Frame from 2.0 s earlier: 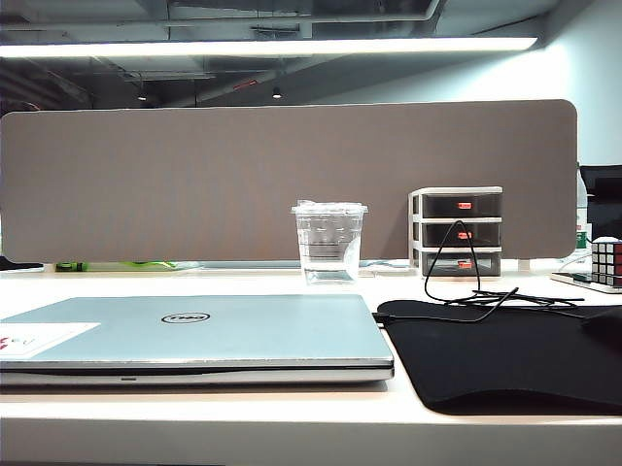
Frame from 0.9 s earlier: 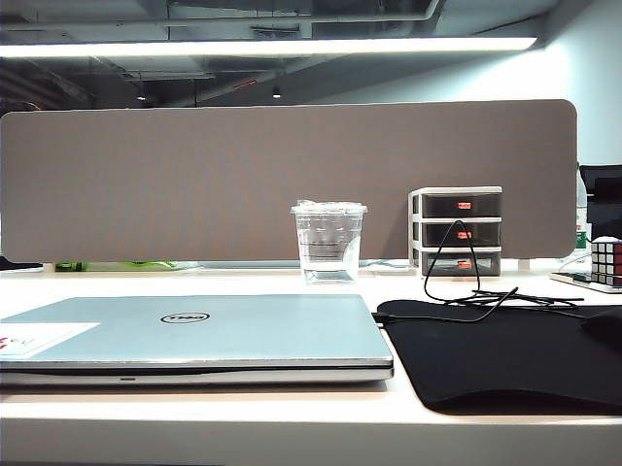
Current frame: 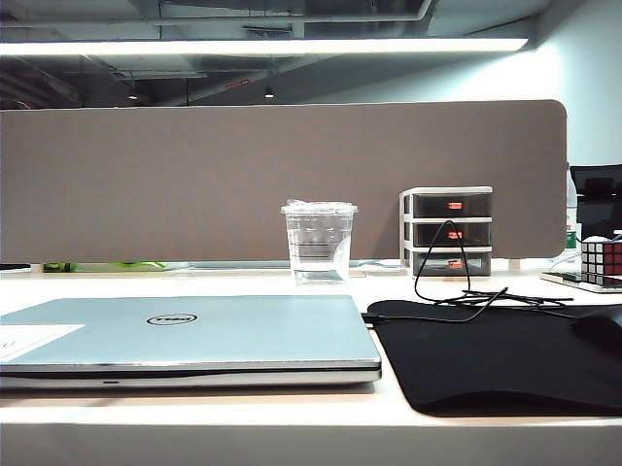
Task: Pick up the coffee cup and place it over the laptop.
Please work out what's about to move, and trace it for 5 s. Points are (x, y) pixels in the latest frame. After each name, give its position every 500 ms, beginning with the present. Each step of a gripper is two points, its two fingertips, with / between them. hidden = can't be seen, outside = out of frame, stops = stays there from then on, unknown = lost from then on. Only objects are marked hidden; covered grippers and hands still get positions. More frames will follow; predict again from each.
robot's left gripper: outside (17, 33)/(38, 9) (68, 107)/(105, 89) (142, 98)/(168, 80) (188, 172)/(208, 159) (224, 212)/(237, 205) (257, 234)/(264, 233) (274, 256)/(277, 258) (298, 265)/(303, 268) (325, 249)/(332, 255) (335, 253)/(342, 259)

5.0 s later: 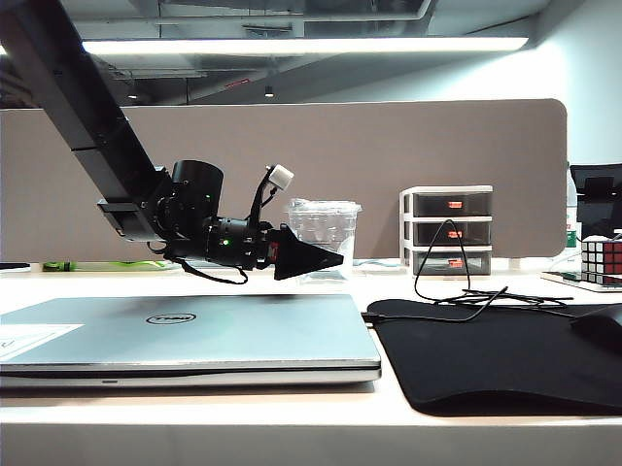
clear plastic lidded coffee cup: (324, 241) (327, 241) (327, 241) (322, 234) (307, 219) (279, 196) (255, 187) (228, 189) (197, 196) (176, 223) (175, 238)
robot's left gripper: (335, 253)/(342, 259) (345, 240)/(354, 248) (344, 234)/(353, 240) (345, 218)/(351, 220) (326, 202)/(328, 199) (303, 183)/(299, 173) (280, 173)/(274, 159) (261, 170)/(259, 151) (225, 188)/(228, 170) (200, 206)/(211, 198) (200, 213)/(214, 212)

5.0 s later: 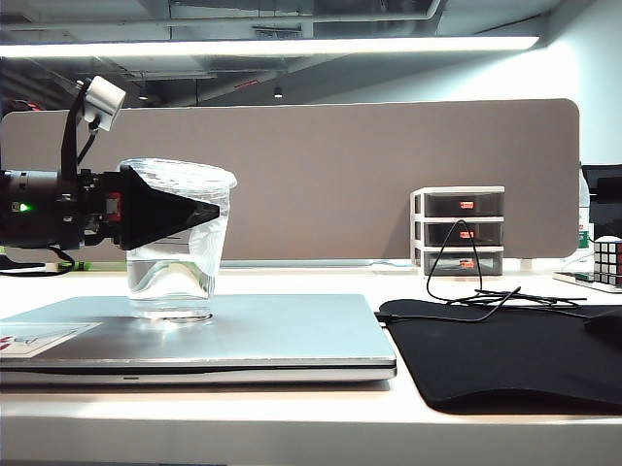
clear plastic lidded coffee cup: (175, 238) (172, 243) (172, 244) (165, 244) (165, 244) (168, 244) (172, 244) (172, 244) (170, 244) (167, 244) (162, 244)
robot's left gripper: (200, 213)/(214, 212) (196, 223)/(219, 227) (197, 231)/(216, 231) (140, 249)/(160, 247) (84, 225)/(112, 212) (62, 179)/(62, 179) (35, 119)/(35, 119) outside outside outside outside

